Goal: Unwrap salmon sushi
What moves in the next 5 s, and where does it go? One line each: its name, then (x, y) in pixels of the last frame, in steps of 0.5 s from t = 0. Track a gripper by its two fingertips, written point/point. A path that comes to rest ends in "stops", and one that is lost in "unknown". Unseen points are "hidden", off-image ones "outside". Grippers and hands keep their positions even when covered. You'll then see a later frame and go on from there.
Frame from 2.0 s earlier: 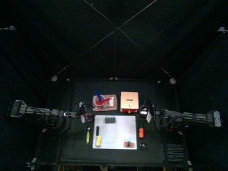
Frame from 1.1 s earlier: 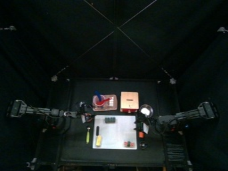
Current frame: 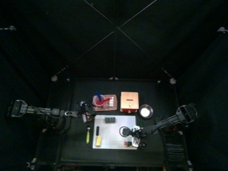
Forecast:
salmon sushi piece: (129, 144) (129, 144) (129, 144) (129, 144) (129, 144) (129, 144) (129, 144) (128, 140) (128, 136) (127, 134) (126, 132)
robot's right gripper: (132, 143)/(132, 135) (129, 149)/(129, 141) (129, 149)/(129, 141) (128, 149)/(129, 140) (128, 148)/(129, 140) (127, 148)/(128, 139) (128, 147)/(128, 140) (128, 146)/(128, 138) (126, 136)/(127, 129) (125, 137)/(126, 130) (124, 135)/(125, 128)

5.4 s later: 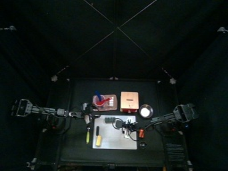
salmon sushi piece: (125, 131) (122, 127) (120, 125) (119, 123) (118, 122) (117, 122) (116, 123) (115, 123) (110, 119) (101, 115) (94, 110)
dark green seaweed wrap: hidden (121, 128) (120, 125) (119, 124) (118, 123) (118, 123) (119, 123) (123, 123) (123, 120) (113, 118) (103, 119)
robot's left gripper: (98, 109)/(99, 117) (107, 116)/(107, 125) (111, 120)/(111, 129) (114, 121)/(113, 130) (114, 121)/(114, 129) (114, 121)/(114, 129) (113, 121)/(113, 129) (113, 121)/(113, 129) (109, 119)/(109, 126) (100, 112)/(101, 120) (93, 109)/(94, 116)
robot's right gripper: (123, 132)/(124, 125) (120, 128)/(121, 121) (117, 126)/(119, 119) (115, 126)/(117, 118) (115, 126)/(116, 119) (115, 126)/(116, 119) (117, 125)/(118, 118) (123, 124)/(124, 118) (127, 126)/(129, 120) (116, 124)/(118, 117) (105, 123)/(107, 116)

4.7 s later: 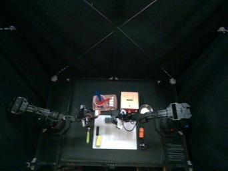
salmon sushi piece: (98, 113) (91, 107) (87, 100) (85, 96) (85, 96) (85, 96) (86, 98) (91, 105) (96, 110) (105, 115) (108, 116)
dark green seaweed wrap: (109, 119) (100, 119) (96, 117) (92, 117) (89, 117) (88, 117) (88, 117) (88, 117) (88, 117) hidden hidden
robot's left gripper: (97, 111)/(98, 118) (91, 106)/(93, 113) (86, 99)/(89, 105) (84, 96)/(88, 101) (84, 96)/(87, 102) (83, 96)/(87, 101) (85, 97)/(88, 103) (90, 104)/(91, 111) (95, 110)/(95, 117) (103, 114)/(102, 122) (109, 116)/(108, 124)
robot's right gripper: (114, 123)/(116, 117) (101, 121)/(103, 115) (95, 119)/(97, 112) (90, 118)/(92, 112) (87, 118)/(89, 112) (87, 119)/(90, 112) (95, 118)/(98, 111) (109, 121)/(110, 113) (119, 122)/(120, 115) (118, 125)/(118, 116) (116, 120)/(116, 112)

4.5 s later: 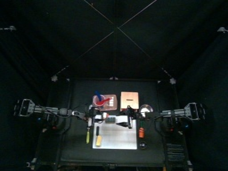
salmon sushi piece: (105, 115) (108, 116) (110, 116) (111, 116) (111, 115) (111, 115) (114, 115) (118, 117) (123, 118) (128, 125) (129, 137)
robot's left gripper: (103, 114)/(102, 122) (109, 116)/(108, 124) (110, 116)/(109, 123) (110, 115)/(109, 123) (110, 114)/(110, 121) (110, 113)/(110, 120) (110, 113)/(110, 120) (110, 112)/(110, 120) (109, 111)/(110, 120) (106, 109)/(107, 118) (102, 104)/(103, 113)
robot's right gripper: (118, 125)/(118, 116) (116, 120)/(116, 112) (115, 120)/(114, 112) (115, 120)/(114, 112) (113, 120)/(113, 112) (112, 120)/(111, 112) (112, 120)/(111, 113) (114, 119)/(113, 113) (116, 120)/(116, 113) (125, 129)/(126, 123) (130, 141)/(131, 135)

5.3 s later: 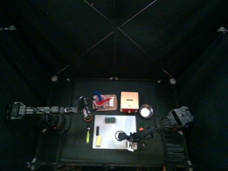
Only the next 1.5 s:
robot's right gripper: (128, 146)/(129, 140) (129, 146)/(129, 140) (128, 149)/(129, 140) (124, 145)/(124, 136)

